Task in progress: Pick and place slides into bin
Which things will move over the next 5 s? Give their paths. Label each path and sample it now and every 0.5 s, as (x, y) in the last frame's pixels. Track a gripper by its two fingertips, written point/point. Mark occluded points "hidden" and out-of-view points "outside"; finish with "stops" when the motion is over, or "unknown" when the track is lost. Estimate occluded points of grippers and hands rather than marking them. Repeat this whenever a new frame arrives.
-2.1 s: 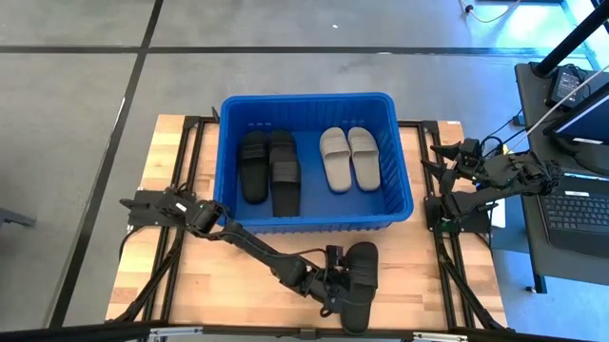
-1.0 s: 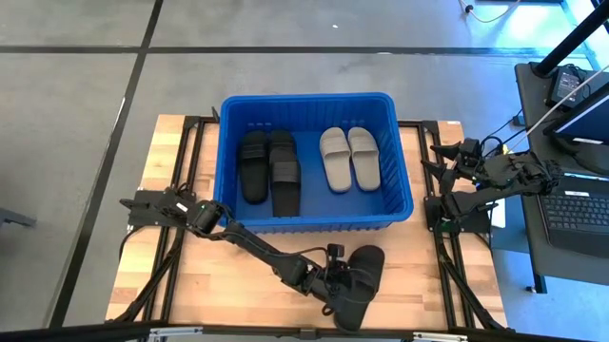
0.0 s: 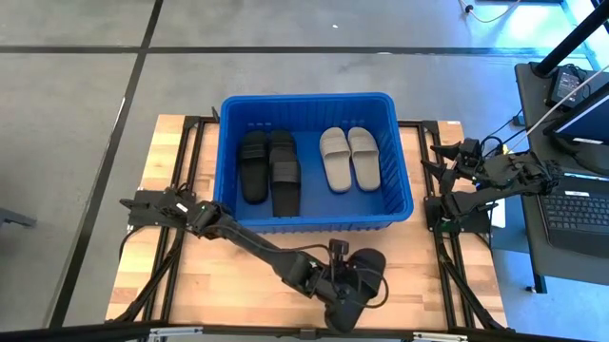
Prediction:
black slide sandal: (355, 291) (351, 250) (347, 210) (322, 180) (296, 153) (272, 130) (253, 125) (249, 144) (258, 154) (260, 165) (257, 170)
robot's left gripper: (355, 270)/(355, 270) (354, 246)/(354, 246) (335, 192)/(335, 192) (299, 165)/(299, 165) (287, 138)/(287, 138) (252, 112)/(252, 112) (231, 104)/(231, 104) (233, 128)/(233, 128) (251, 140)/(251, 140) (250, 148)/(250, 148) (247, 156)/(247, 156)
robot's right gripper: (420, 161)/(429, 148) (420, 161)/(429, 148) (420, 161)/(429, 148) (420, 161)/(429, 148) (420, 160)/(429, 148) (424, 151)/(436, 140) (427, 146)/(439, 136) (430, 141)/(444, 132) stops

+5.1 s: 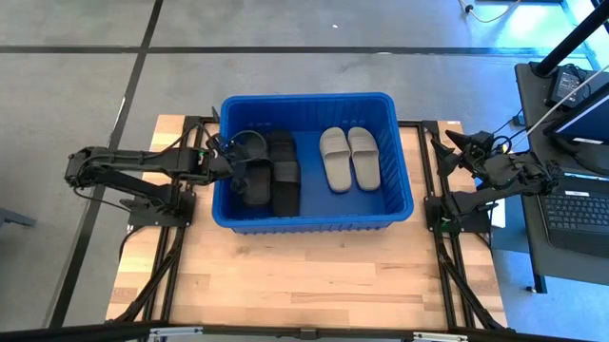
robot's left gripper: (246, 157)/(246, 157) (245, 160)/(246, 162) (244, 159)/(247, 163) (247, 167)/(250, 172) (251, 175)/(256, 184) (265, 151)/(270, 160) (245, 132)/(250, 142) (216, 134)/(222, 143) (210, 127)/(217, 135) stops
robot's right gripper: (431, 140)/(444, 132) (431, 140)/(444, 132) (431, 140)/(444, 132) (431, 140)/(444, 132) (431, 140)/(444, 132) (431, 140)/(444, 132) (431, 141)/(445, 132) (443, 128)/(460, 123) (442, 128)/(459, 125) (413, 142)/(430, 135) (407, 132)/(423, 123)

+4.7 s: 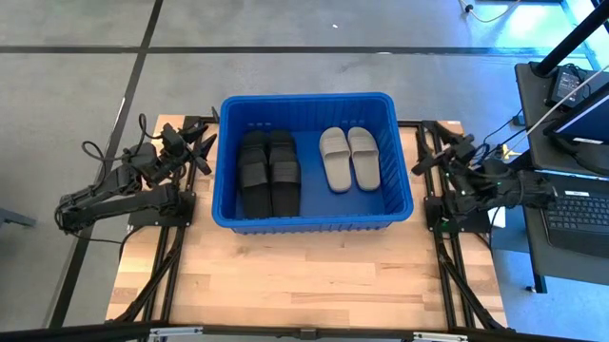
robot's left gripper: (209, 126)/(217, 134) (199, 127)/(206, 134) (197, 130)/(204, 137) (208, 138)/(215, 145) (202, 134)/(210, 139) (202, 135)/(211, 139) (199, 133)/(208, 136) (187, 129)/(197, 131) (180, 127)/(190, 128) stops
robot's right gripper: (415, 134)/(431, 124) (405, 128)/(420, 120) (410, 116)/(426, 110) (406, 120)/(422, 112) (408, 118)/(425, 111) (409, 117)/(426, 110) (409, 117)/(426, 110) (411, 116)/(428, 110) (409, 120)/(425, 114) (420, 116)/(437, 114) (416, 120)/(433, 117)

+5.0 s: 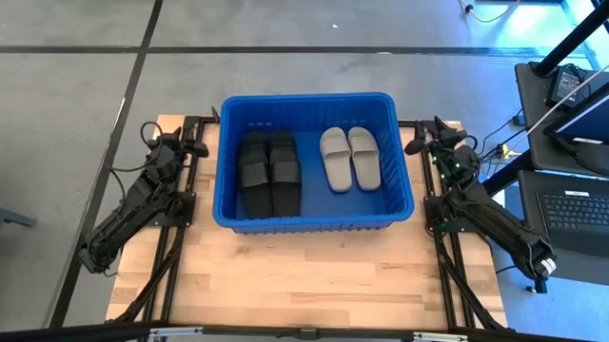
robot's right gripper: (416, 120)/(433, 117) (424, 124)/(441, 123) (421, 131)/(438, 129) stops

